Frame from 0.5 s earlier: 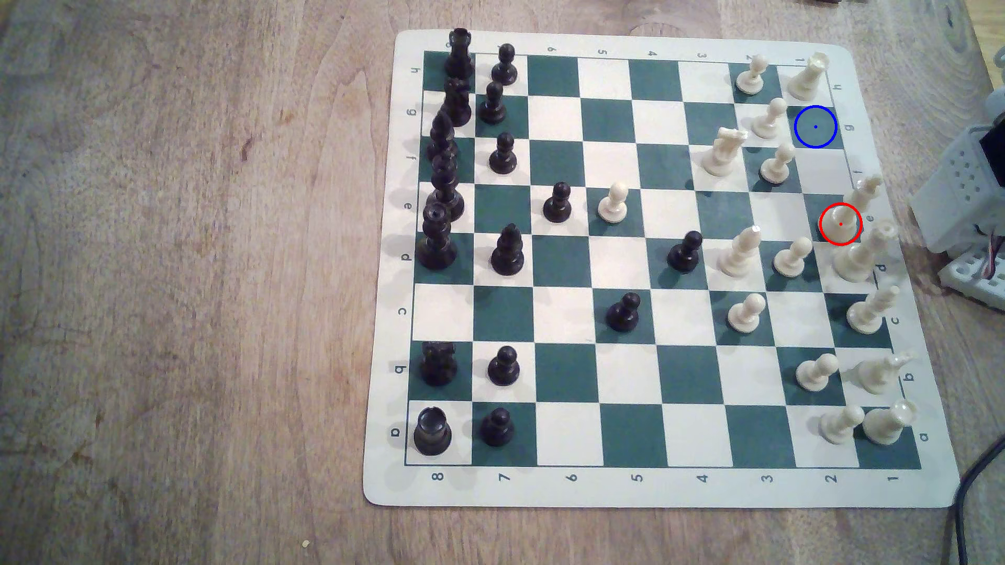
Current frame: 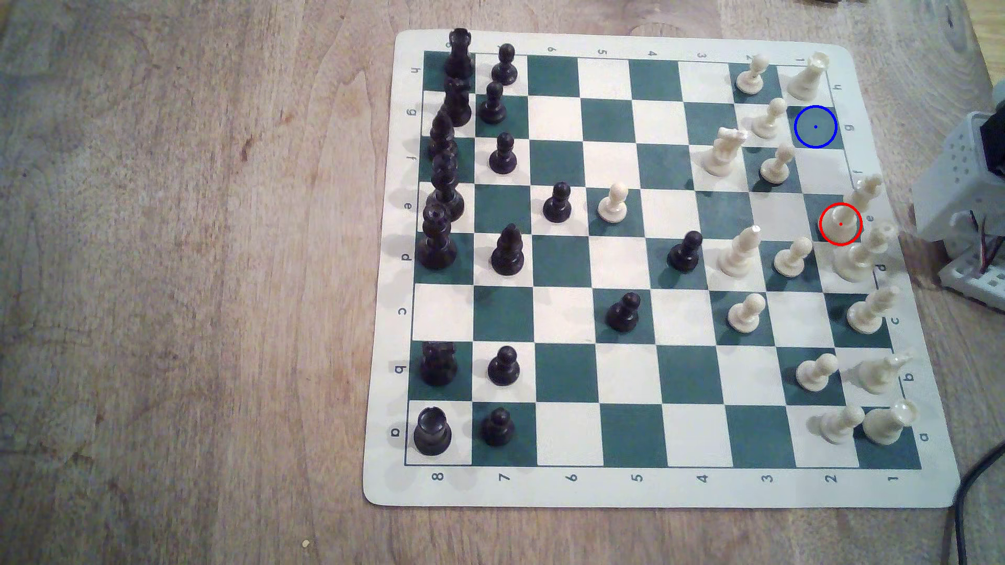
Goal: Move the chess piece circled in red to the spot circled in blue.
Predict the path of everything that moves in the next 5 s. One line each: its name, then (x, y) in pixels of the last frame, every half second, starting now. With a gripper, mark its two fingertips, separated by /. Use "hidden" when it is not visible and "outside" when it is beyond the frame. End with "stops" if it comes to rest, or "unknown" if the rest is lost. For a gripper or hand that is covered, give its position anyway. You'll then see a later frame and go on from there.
white chess king: (850, 210) (850, 210) (850, 210) (850, 210) (850, 210) (850, 210) (850, 210) (850, 210) (850, 209) (851, 204) (841, 140)
gripper: outside outside outside (908, 116)/(908, 111) (891, 175)/(898, 156) (888, 181)/(896, 157) (868, 194)/(877, 170) (855, 201)/(864, 177) (857, 205)/(863, 189) (857, 202)/(861, 192) (869, 136)/(873, 127)

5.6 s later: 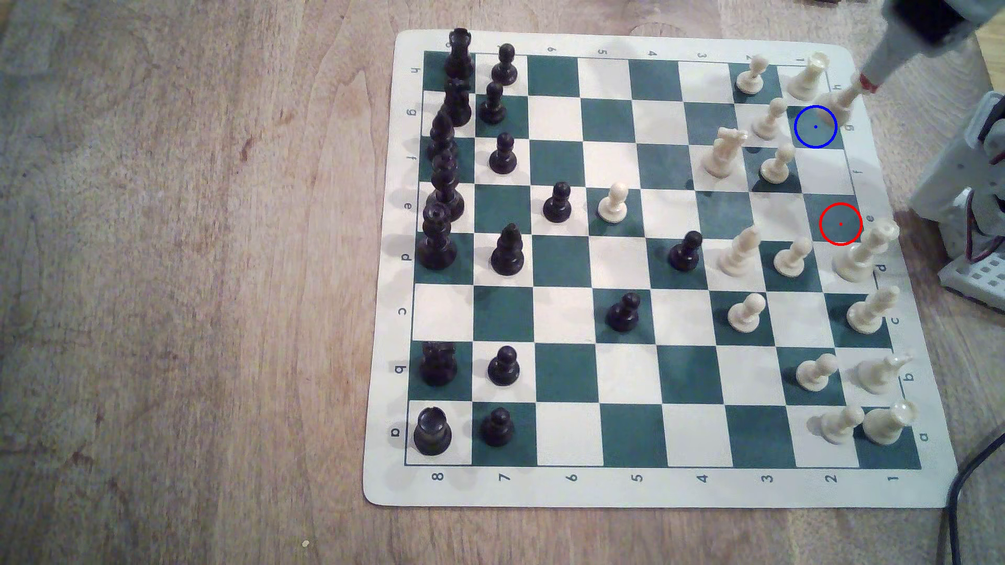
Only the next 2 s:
gripper: (863, 85)/(870, 77) (833, 83)/(841, 76) (832, 88)/(839, 81) (831, 92)/(838, 85) (840, 104)/(857, 86)

